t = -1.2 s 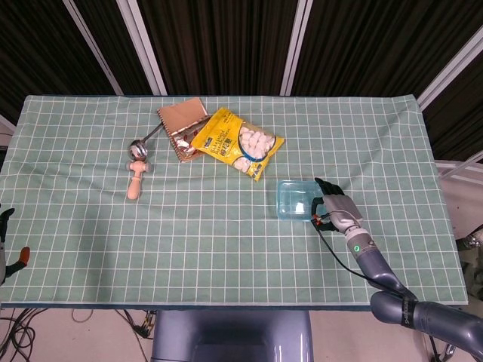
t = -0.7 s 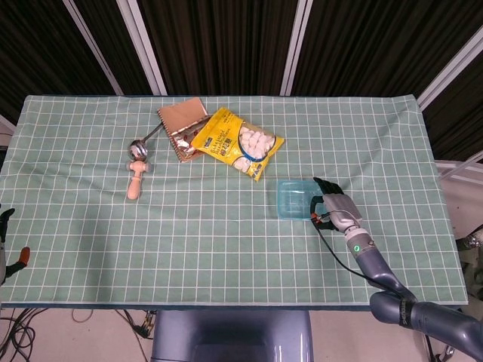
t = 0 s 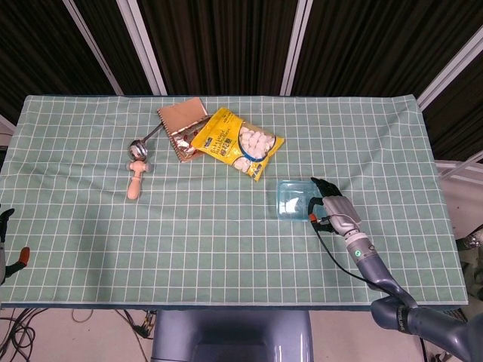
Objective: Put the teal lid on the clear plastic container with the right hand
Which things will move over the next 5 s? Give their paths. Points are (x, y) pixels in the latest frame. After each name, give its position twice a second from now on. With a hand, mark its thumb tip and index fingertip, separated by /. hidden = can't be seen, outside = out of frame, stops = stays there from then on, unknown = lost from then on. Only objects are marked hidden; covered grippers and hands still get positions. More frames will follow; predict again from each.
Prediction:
right robot hand: (311, 215)/(309, 213) (307, 196)/(305, 193) (299, 183)/(297, 179) (289, 181)/(287, 177) (287, 184)/(285, 179) (290, 187)/(287, 182) (291, 188)/(288, 183) (291, 189)/(289, 184) (291, 189)/(288, 185) (291, 179)/(289, 140) (361, 204)/(368, 157)

